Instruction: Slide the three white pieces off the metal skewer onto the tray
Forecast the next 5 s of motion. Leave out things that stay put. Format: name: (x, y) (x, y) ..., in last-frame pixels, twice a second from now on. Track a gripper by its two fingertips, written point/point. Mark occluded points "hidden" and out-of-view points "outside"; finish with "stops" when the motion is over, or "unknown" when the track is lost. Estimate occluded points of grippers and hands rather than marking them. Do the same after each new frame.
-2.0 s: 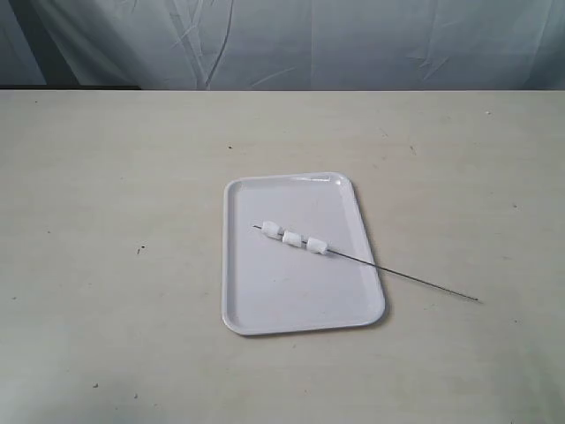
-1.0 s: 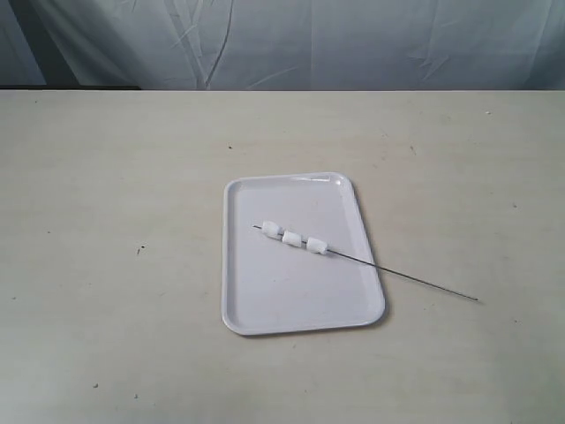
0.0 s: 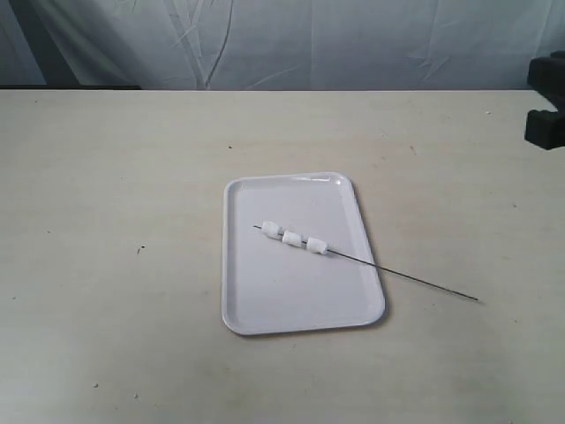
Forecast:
metal skewer: (365, 262) (365, 262) (365, 262) (365, 262) (365, 262) (365, 262) (365, 262) (366, 261) (369, 240) (364, 207) (338, 198)
white marshmallow piece: (271, 230) (271, 230) (271, 230) (271, 230) (271, 230) (271, 230) (271, 230) (274, 224) (286, 183) (291, 127) (281, 108)
white marshmallow piece: (292, 238) (292, 238) (292, 238) (292, 238) (292, 238) (292, 238) (292, 238) (294, 233) (303, 197) (305, 145) (292, 127)
white marshmallow piece: (317, 246) (317, 246) (317, 246) (317, 246) (317, 246) (317, 246) (317, 246) (318, 241) (324, 209) (323, 162) (305, 146)
robot's left gripper: outside outside outside outside (90, 242)/(108, 250) (124, 223)/(139, 240) (133, 204)/(149, 217) (133, 203)/(150, 216) (140, 198)/(156, 198) (169, 198)/(174, 175) (208, 204)/(215, 189)
robot's right gripper: (531, 69)/(549, 63) (550, 98)/outside outside (548, 257)/(548, 257) (445, 273)/(465, 258) (416, 276)/(426, 257) (404, 292)/(412, 270) (385, 290)/(386, 284) (393, 256)/(393, 255) (366, 227)/(367, 227) (328, 232)/(329, 232)

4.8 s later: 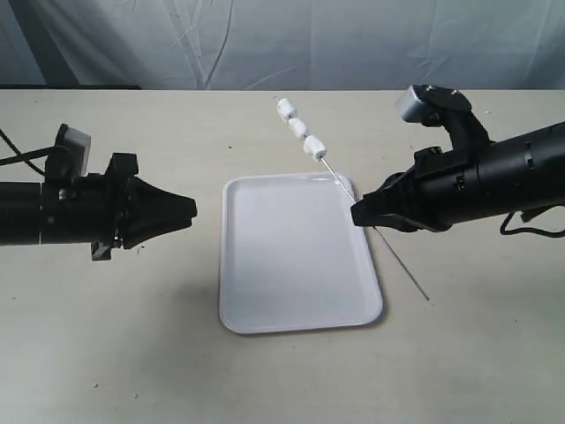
metal skewer: (351, 199) (317, 196) (309, 208) (317, 251) (329, 264) (336, 262) (337, 268) (346, 278) (379, 294) (381, 273) (380, 273)
white marshmallow piece: (286, 109) (274, 106) (266, 119) (264, 166) (266, 182) (266, 181) (262, 187) (264, 197) (283, 205) (293, 180) (294, 181)
white marshmallow piece: (298, 128) (282, 125) (274, 137) (274, 183) (277, 196) (278, 193) (275, 199) (278, 211) (301, 224) (310, 200) (311, 200)
white marshmallow piece: (314, 148) (292, 145) (284, 157) (285, 200) (290, 212) (293, 209) (291, 215) (295, 227) (320, 240) (328, 217) (328, 216)
robot's left gripper: (193, 217)/(198, 206) (234, 189)/(242, 173) (241, 167)/(252, 149) (260, 190)/(279, 167) (258, 199)/(277, 173) (265, 198)/(283, 171) (266, 199)/(279, 183) (259, 199)/(272, 184) (261, 200)/(274, 184) (275, 204)/(292, 178) (291, 192)/(309, 168)
robot's right gripper: (350, 216)/(351, 216) (314, 214)/(315, 214) (306, 225)/(307, 225) (311, 269)/(312, 269) (322, 279)/(323, 279) (330, 270)/(332, 270) (329, 274)/(331, 274) (331, 288)/(332, 288) (374, 287)/(376, 286) (373, 278)/(374, 278) (373, 278)/(374, 278)

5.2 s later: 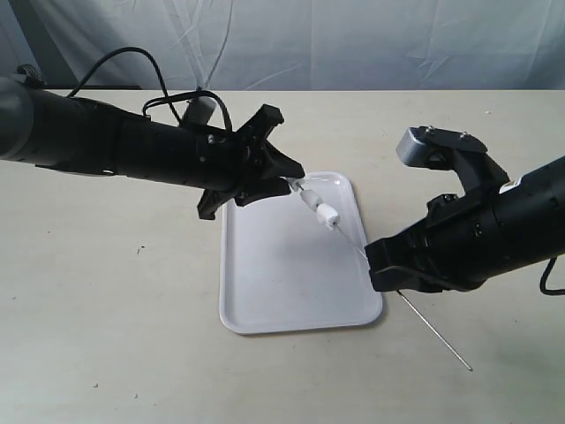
metal skewer: (380, 273) (380, 275) (380, 277) (382, 288) (385, 287) (391, 280) (380, 264) (372, 257) (375, 264) (422, 290) (396, 248)
white marshmallow piece: (294, 182) (292, 183) (293, 185) (288, 194) (287, 195) (298, 197) (292, 184) (288, 178) (285, 180) (275, 186) (288, 217)
white marshmallow piece: (311, 200) (309, 201) (309, 203) (305, 214) (305, 215) (314, 214) (309, 198) (304, 191) (306, 195) (342, 222) (333, 177)
white marshmallow piece: (328, 216) (326, 218) (325, 221) (323, 232) (325, 231) (332, 229) (326, 215) (321, 208) (323, 212) (362, 238) (350, 195)
robot's left gripper: (291, 188)/(304, 171) (288, 187)/(300, 172) (288, 186)/(298, 174) (283, 185)/(294, 173) (284, 187)/(299, 168) (272, 185)/(287, 168) (284, 185)/(299, 167) (285, 185)/(300, 167) (287, 182)/(295, 171) (273, 189)/(285, 178) (304, 198)/(323, 174)
robot's right gripper: (373, 278)/(374, 278) (372, 280)/(373, 280) (371, 283)/(372, 283) (372, 294)/(373, 293) (377, 292)/(379, 292) (382, 283)/(384, 283) (377, 268)/(378, 268) (367, 266)/(368, 266) (363, 271)/(364, 270) (417, 308)/(418, 308) (388, 248)/(389, 248)

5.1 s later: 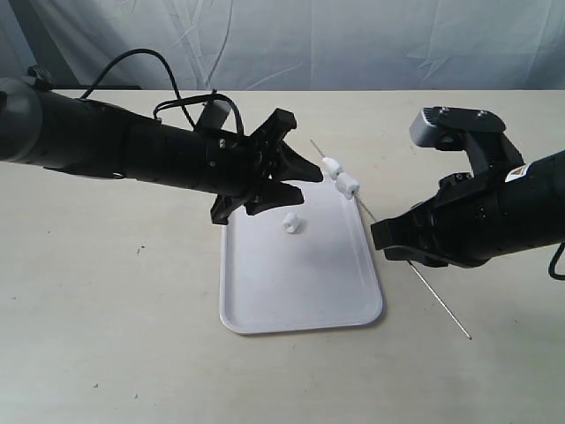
metal skewer: (390, 238) (386, 242) (382, 247) (381, 251) (387, 267) (403, 284) (398, 257) (367, 247) (358, 246) (353, 245) (361, 261)
white marshmallow piece: (331, 167) (325, 170) (317, 176) (310, 182) (298, 185) (283, 198) (278, 242) (270, 268) stops
white marshmallow piece: (347, 185) (341, 187) (335, 194) (332, 202) (331, 219) (343, 232) (351, 208) (330, 201) (317, 196) (309, 194) (299, 192)
robot's left gripper: (304, 198)/(323, 174) (307, 198)/(325, 174) (307, 197)/(326, 173) (306, 191)/(317, 177) (297, 189)/(308, 176) (273, 184)/(285, 173) (284, 216)/(306, 195) (306, 204)/(327, 180) (304, 202)/(325, 179) (308, 198)/(320, 185) (305, 195)/(315, 185)
robot's right gripper: (386, 247)/(387, 247) (382, 251)/(383, 251) (374, 253)/(376, 253) (373, 254)/(375, 254) (378, 267)/(379, 267) (408, 318)/(409, 317) (399, 256)/(400, 256) (356, 252)/(358, 252) (348, 255)/(349, 255) (345, 251)/(347, 251) (352, 262)/(353, 262)

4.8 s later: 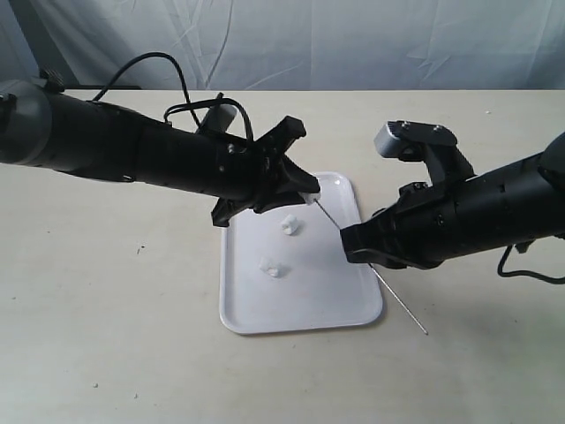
metal skewer: (354, 245) (374, 292) (372, 270) (369, 248) (348, 256) (334, 267) (326, 272) stops
white marshmallow piece: (309, 194) (280, 188) (281, 201) (282, 215) stops
robot's left gripper: (309, 195)/(318, 185) (275, 188)/(285, 180) (271, 205)/(296, 188) (273, 211)/(280, 208) (256, 222)/(256, 222) (252, 231)/(252, 231) (202, 138)/(202, 138) (46, 73)/(46, 73) outside outside outside
robot's right gripper: (346, 255)/(347, 255) (373, 308)/(374, 307) (422, 285)/(424, 284) (369, 264)/(370, 263) (337, 280)/(338, 280) (327, 282)/(344, 280) (338, 196)/(356, 189) (423, 115)/(449, 103) outside outside outside

